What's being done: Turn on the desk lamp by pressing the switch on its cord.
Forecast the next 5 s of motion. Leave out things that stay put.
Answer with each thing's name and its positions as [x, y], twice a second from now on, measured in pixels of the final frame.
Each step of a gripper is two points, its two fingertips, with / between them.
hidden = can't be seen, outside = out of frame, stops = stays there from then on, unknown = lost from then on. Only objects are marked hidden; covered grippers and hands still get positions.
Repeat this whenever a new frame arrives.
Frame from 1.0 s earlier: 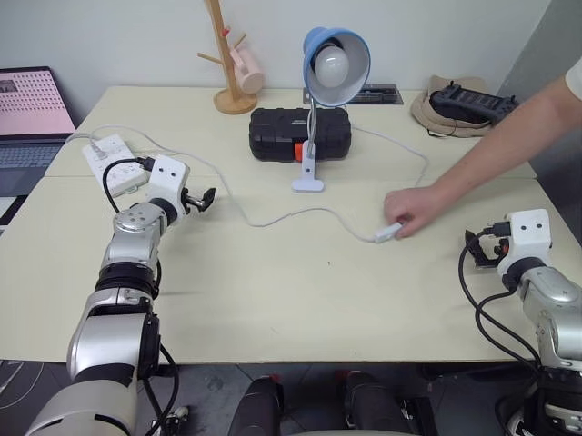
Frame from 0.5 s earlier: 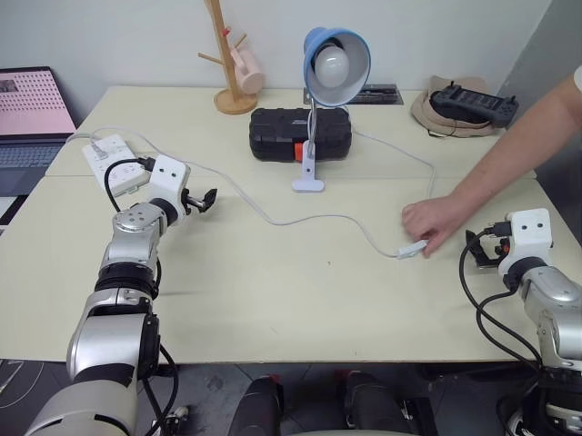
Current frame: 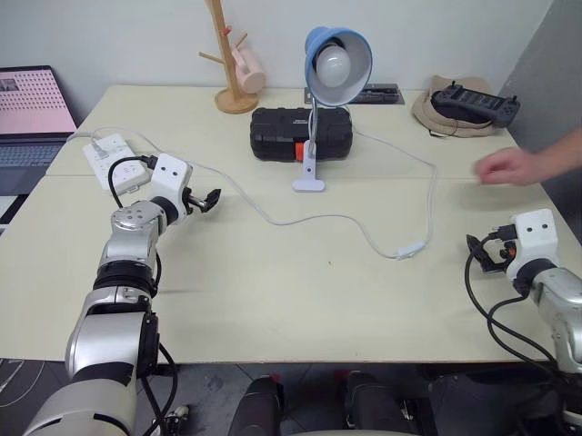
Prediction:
white inline cord switch: [411, 249] [411, 249] [407, 248] [405, 248] [394, 230] [378, 205] [367, 206] [356, 208] [356, 210] [359, 208] [352, 214]
left gripper: [185, 167]/[221, 189] [257, 206]/[270, 241] [297, 237]/[300, 283] [307, 242]/[310, 290] [309, 236]/[317, 274] [319, 224]/[332, 246] [345, 215]/[352, 226] [366, 206]/[366, 209] [362, 204]/[363, 207] [364, 202]/[365, 204] [321, 209]/[328, 222]
right gripper: [517, 219]/[467, 234] [441, 219]/[430, 256] [410, 228]/[417, 266] [409, 237]/[414, 260] [402, 230]/[402, 239] [385, 215]/[382, 221] [374, 219]/[371, 224] [365, 223]/[361, 228] [365, 226]/[361, 231] [366, 224]/[364, 229] [362, 223]/[359, 231]

